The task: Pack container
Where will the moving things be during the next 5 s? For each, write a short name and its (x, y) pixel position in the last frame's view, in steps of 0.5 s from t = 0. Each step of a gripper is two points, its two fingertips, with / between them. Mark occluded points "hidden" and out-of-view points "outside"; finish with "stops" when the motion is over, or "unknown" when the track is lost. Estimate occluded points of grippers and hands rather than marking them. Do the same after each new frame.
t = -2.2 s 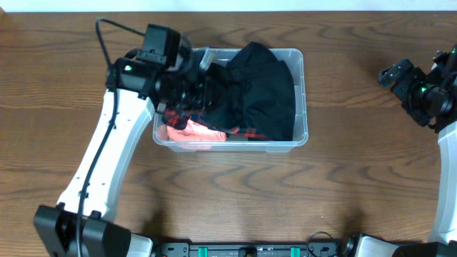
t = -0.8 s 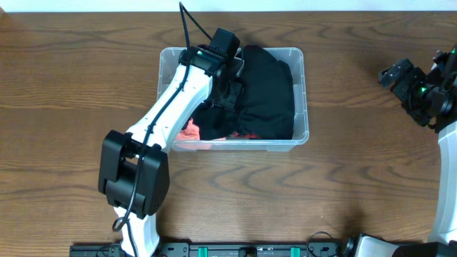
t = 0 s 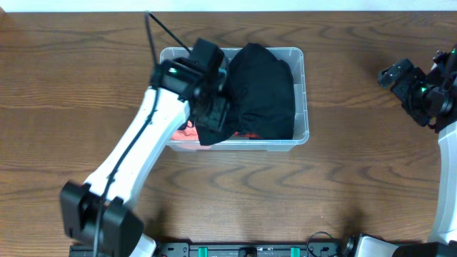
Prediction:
black garment: (246, 96) (245, 97) (245, 98) (243, 100) (240, 104) stops
robot's left gripper: (199, 117)/(222, 123) (196, 130)/(218, 136) (226, 38)/(251, 47) (241, 75)/(259, 82) (214, 46)/(249, 56) (59, 81)/(110, 68) (36, 169)/(93, 149) (87, 182)/(136, 174) (107, 136)/(147, 134) (127, 142)/(167, 147) (127, 156)/(166, 160)

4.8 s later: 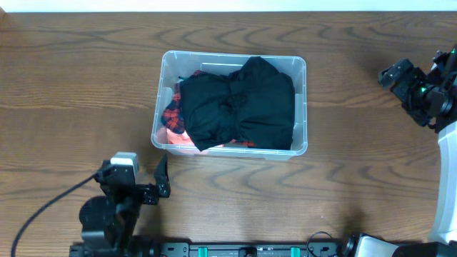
robot's left gripper: (126, 152)/(165, 156) (131, 156)/(169, 159) (135, 154)/(171, 158) stops
robot's right gripper: (382, 74)/(408, 101) (382, 74)/(408, 100) (382, 74)/(408, 100) (382, 74)/(408, 100) (382, 74)/(408, 100) (359, 76)/(393, 95) (355, 76)/(406, 72) (348, 122)/(399, 113) (344, 144)/(393, 137) (334, 144)/(378, 138) (327, 146)/(366, 140)

